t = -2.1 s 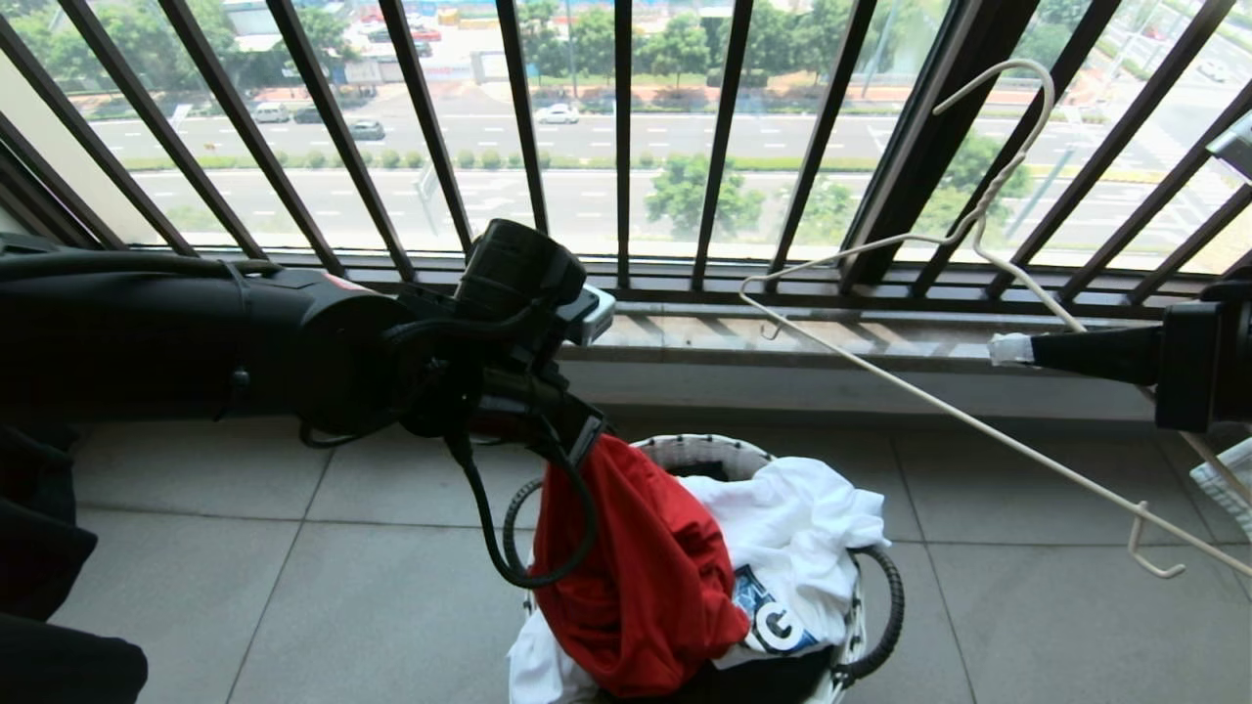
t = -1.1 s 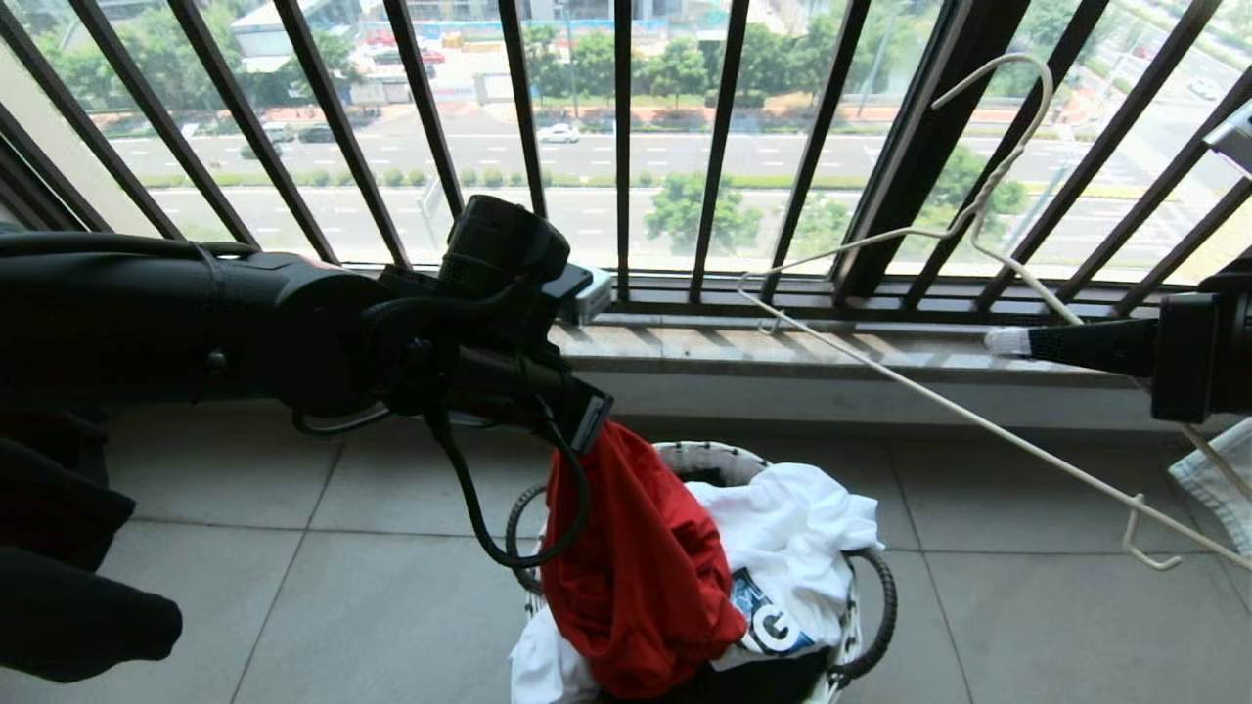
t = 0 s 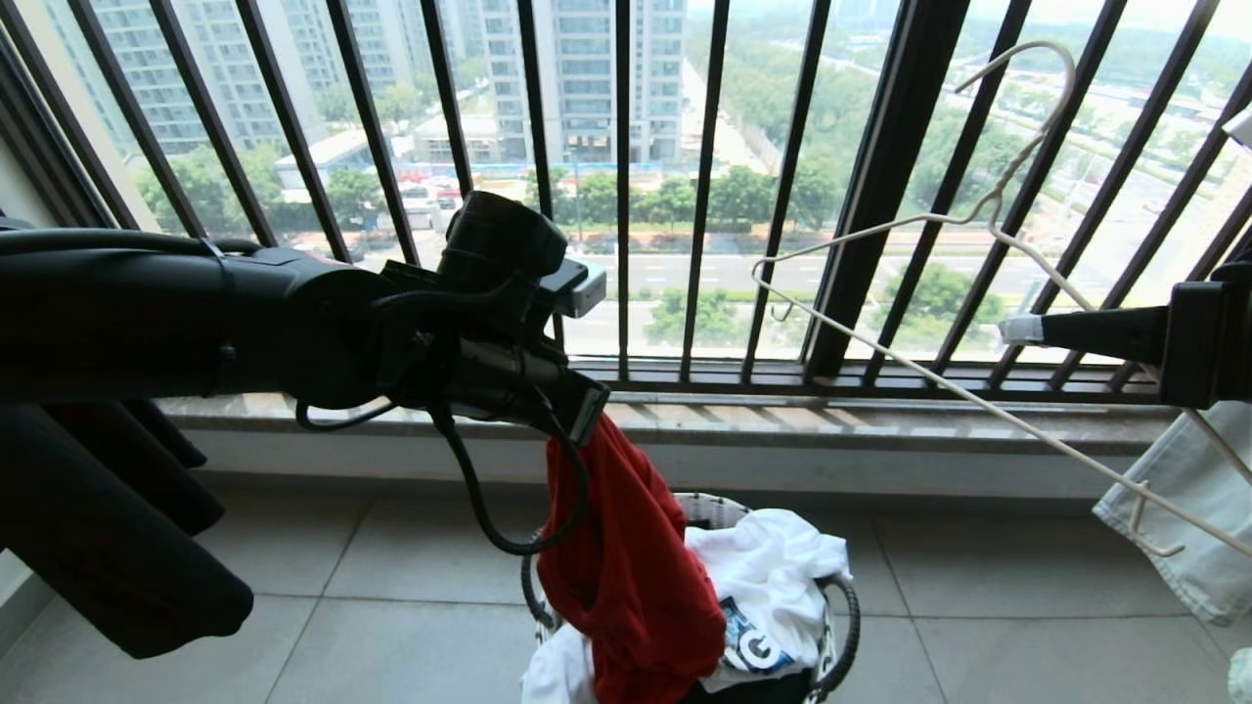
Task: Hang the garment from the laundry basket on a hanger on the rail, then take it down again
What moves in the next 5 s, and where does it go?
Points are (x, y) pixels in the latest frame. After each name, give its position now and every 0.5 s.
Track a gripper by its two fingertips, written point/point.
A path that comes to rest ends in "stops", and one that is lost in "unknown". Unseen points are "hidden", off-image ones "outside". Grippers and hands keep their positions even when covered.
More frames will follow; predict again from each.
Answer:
white wire hanger: (1029, 321) (1033, 319) (1031, 321) (979, 377) (926, 434) (882, 476) (871, 462) (874, 441) (886, 423) (890, 420) (878, 431)
robot's left gripper: (589, 398)/(593, 400) (585, 397)/(589, 399) (584, 401)/(588, 403) (571, 362)/(575, 363) (568, 346)/(572, 347) (574, 342)/(578, 343) (595, 349)/(599, 350) (604, 348)/(609, 349) (601, 347)/(606, 348) (616, 356)/(621, 358) (626, 350)/(631, 350)
robot's right gripper: (1008, 334)/(1012, 334) (1011, 333)/(1015, 333) (1009, 335)/(1013, 334) (986, 367)/(989, 367) (920, 459)/(922, 457) (881, 507)/(883, 504) (864, 501)/(866, 498) (858, 466)/(861, 464) (871, 431)/(875, 429) (871, 420)/(875, 418) (857, 443)/(860, 441)

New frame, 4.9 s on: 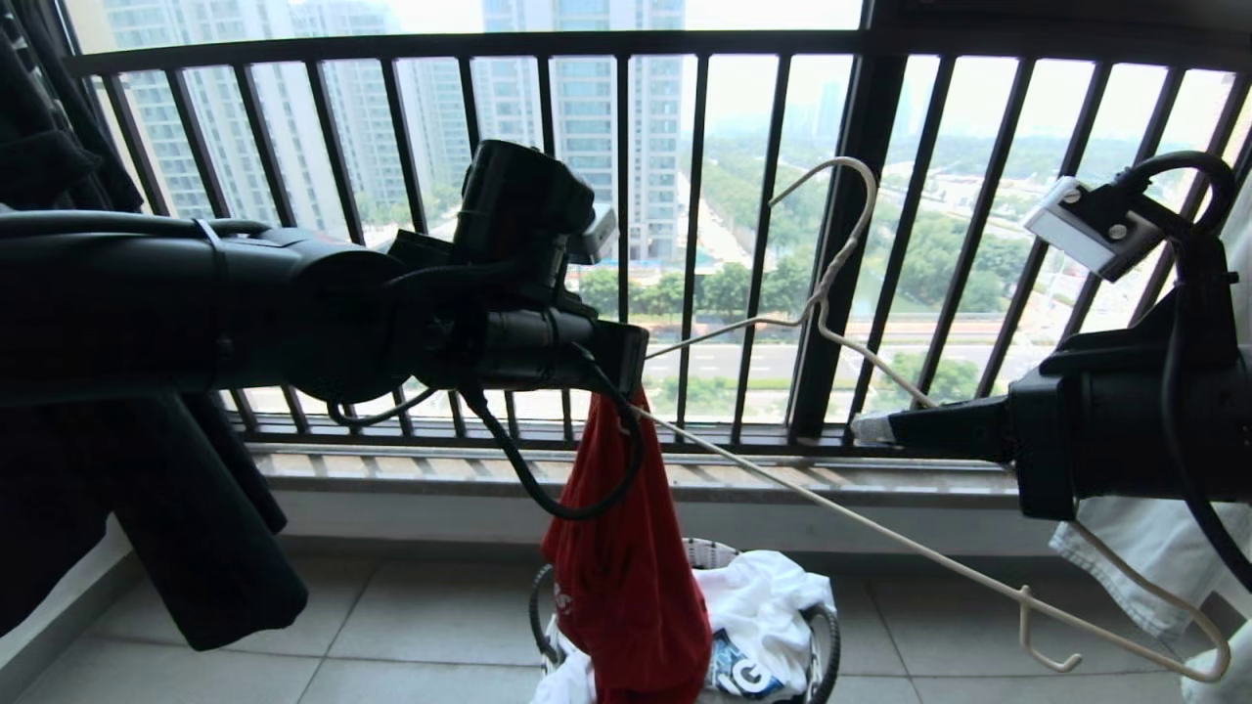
red T-shirt: (624, 559) (624, 552) (625, 549) (631, 520) (618, 488) (628, 483) (620, 487) (618, 488) stops
white wire hanger: (886, 424) (858, 449) (836, 459) (785, 419) (737, 349) (729, 356) (720, 362) (722, 354) stops
robot's left gripper: (625, 352)/(630, 353) (635, 348)/(640, 349) (665, 365)/(670, 366) (702, 318)/(708, 319) (693, 264)/(699, 265) (677, 234)/(683, 235) (674, 244)/(680, 245) (662, 245)/(668, 247) (689, 256)/(695, 258) (720, 271)/(727, 273) (676, 250)/(759, 277)
robot's right gripper: (864, 432)/(867, 430) (844, 466)/(847, 463) (837, 493)/(839, 490) (792, 425)/(795, 423) (752, 324)/(754, 323) (733, 359)/(734, 358) (729, 363)/(731, 362) (738, 352)/(739, 351) (739, 347)/(740, 346) stops

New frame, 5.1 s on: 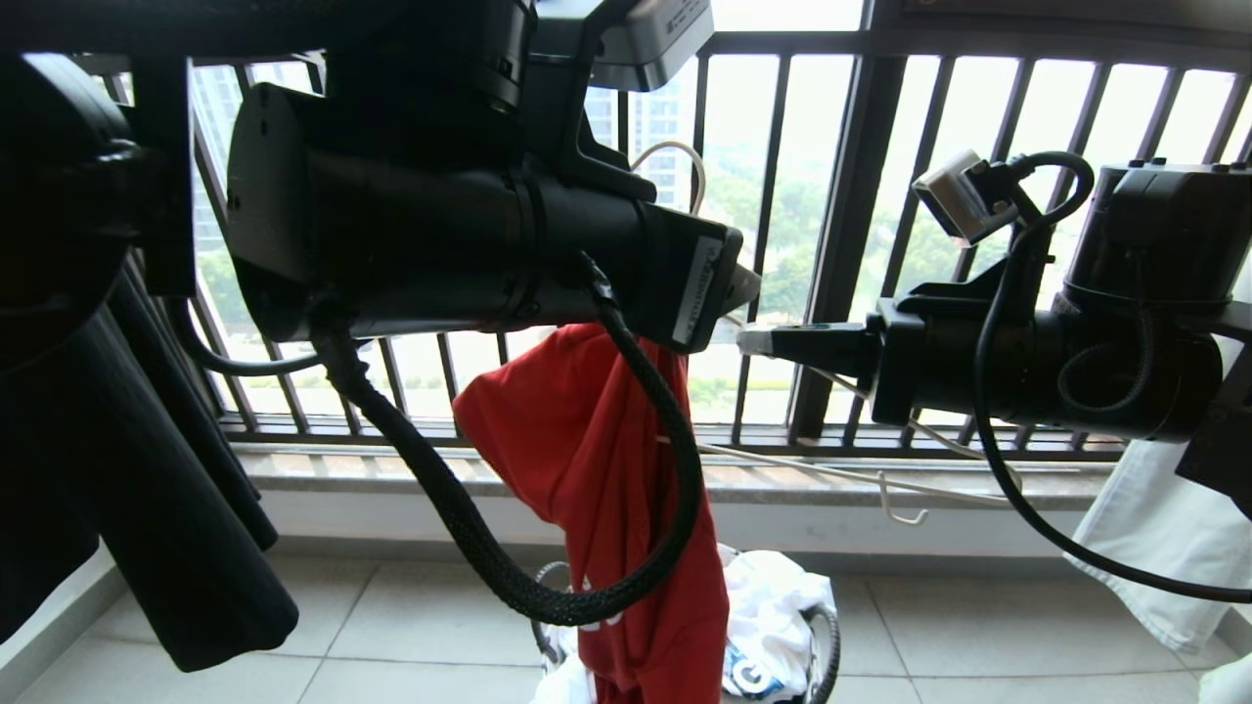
white wire hanger: (724, 348) (729, 346) (737, 337) (741, 334) stops
robot's left gripper: (665, 242)/(765, 274) (647, 228)/(791, 280) (568, 238)/(653, 270) (490, 238)/(494, 240) (531, 257)/(533, 258) (556, 269)/(570, 292) (547, 264)/(559, 298) (587, 291)/(599, 341) (609, 309)/(636, 375) (578, 310)/(604, 390) (541, 279)/(562, 364)
robot's right gripper: (745, 342)/(746, 341) (751, 334)/(753, 332) (757, 328)/(758, 327) (759, 324)/(760, 323) (766, 321)/(767, 321) (772, 319)/(772, 319) (776, 325)/(776, 325) (781, 329)/(780, 329) stops

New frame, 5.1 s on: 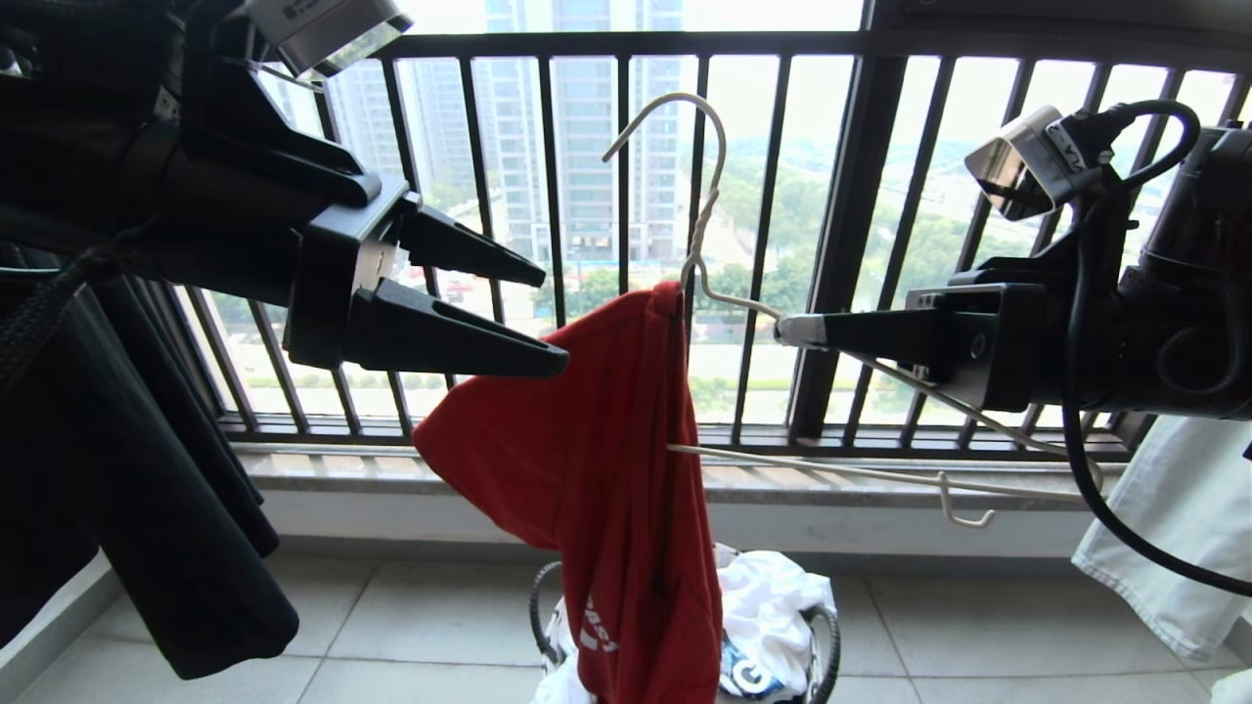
red T-shirt: (599, 489) (597, 489) (597, 489) (597, 489) (593, 493) (571, 504) (564, 499) (540, 489) (512, 465) (484, 449) (458, 464)
white wire hanger: (747, 338) (748, 339) (749, 338) (749, 338) (747, 344) (732, 366) (702, 348) (657, 315) (620, 266) (584, 228) (549, 231)
robot's left gripper: (543, 271)/(565, 355) (578, 259)/(611, 333) (624, 298)/(658, 369) (652, 316)/(688, 390) (663, 341)/(673, 361) (664, 350)/(667, 355) (663, 345)/(665, 350) (641, 324)/(645, 328) (594, 273)/(599, 277) (578, 238)/(582, 241) (564, 244)/(570, 243)
robot's right gripper: (786, 330)/(785, 330) (789, 332)/(788, 332) (793, 331)/(793, 331) (793, 331)/(792, 331) (793, 331)/(792, 330) (795, 327)/(794, 326) (802, 327)/(790, 323) (871, 243)/(852, 258) (928, 191)/(903, 232) (834, 346)/(834, 346) (797, 479)/(797, 479)

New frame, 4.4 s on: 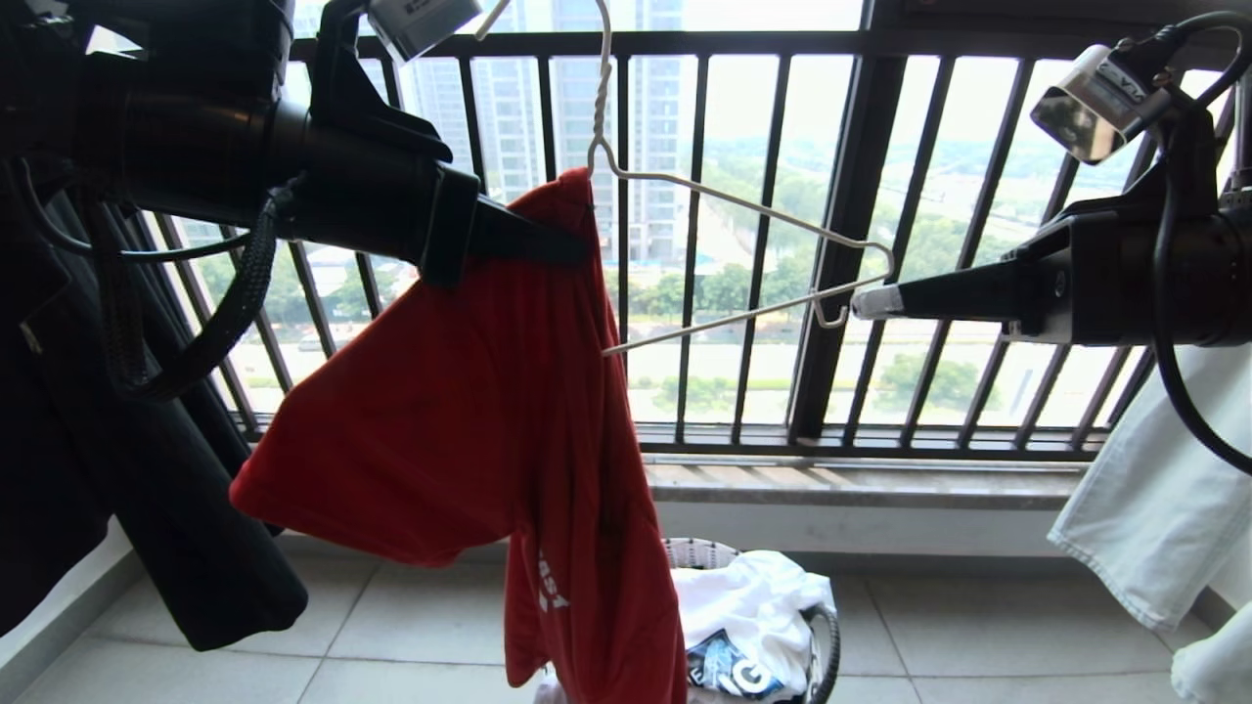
red T-shirt: (489, 446) (463, 461) (437, 477) (431, 478) (436, 473) (441, 468) (449, 464) (459, 459) (458, 464) (452, 473) (433, 475)
white wire hanger: (591, 227) (556, 230) (522, 234) (513, 229) (516, 220) (518, 211) (515, 209) (512, 209) (515, 212) (523, 217) (524, 221)
robot's left gripper: (578, 240)/(583, 242) (569, 237)/(574, 237) (538, 262)/(543, 262) (537, 248)/(542, 247) (544, 238)/(549, 237) (539, 236)/(544, 234) (535, 232)/(540, 230) (529, 231)/(534, 230) (534, 239)/(539, 237) (542, 245)/(547, 243) (545, 249)/(550, 247)
robot's right gripper: (860, 305)/(859, 306) (804, 467)/(805, 466) (742, 516)/(743, 516) (649, 545)/(686, 532) (600, 495)/(675, 479) (616, 498)/(659, 488) (693, 422)/(694, 422) (732, 389)/(733, 389) (703, 409)/(742, 406) (677, 469)/(742, 453) (698, 505)/(765, 475)

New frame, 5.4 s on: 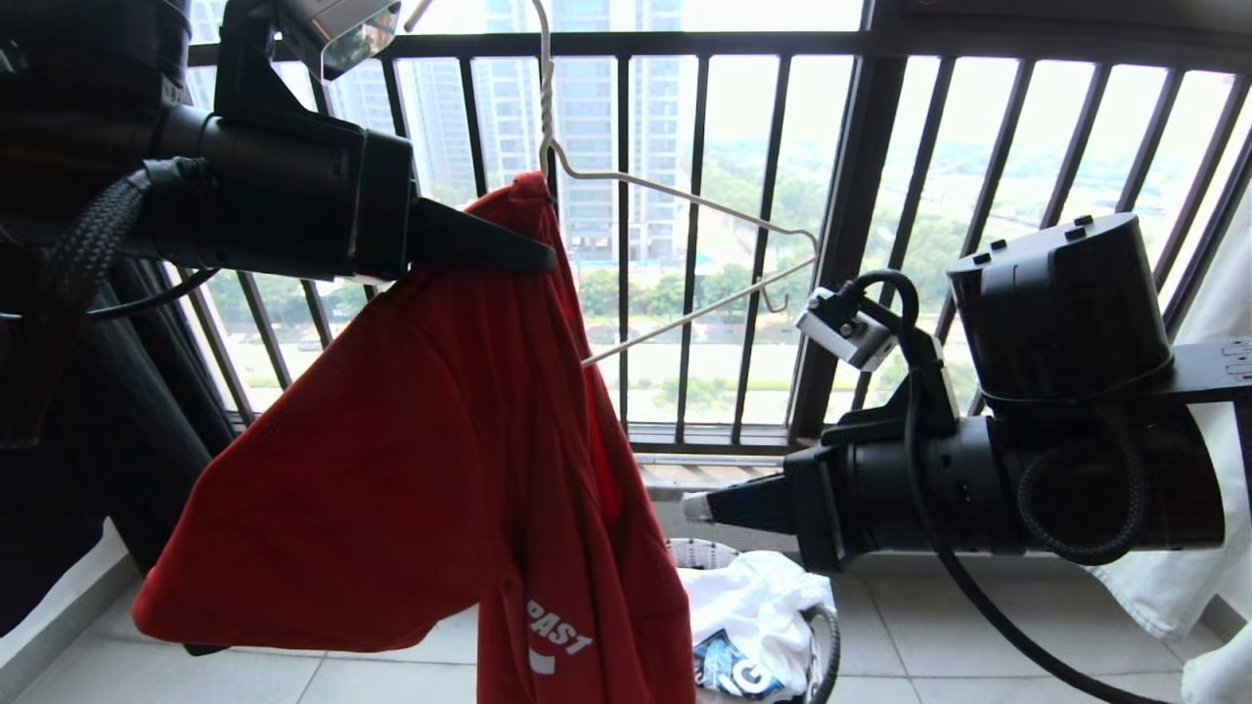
robot's right gripper: (693, 511)/(724, 499) (646, 547)/(648, 547) (620, 577)/(622, 576) (609, 542)/(611, 542) (640, 508)/(641, 508) (650, 469)/(652, 469) (665, 451)/(667, 451) (670, 454)/(672, 454) (677, 472)/(679, 472) (668, 480)/(670, 480) (673, 470)/(675, 470)

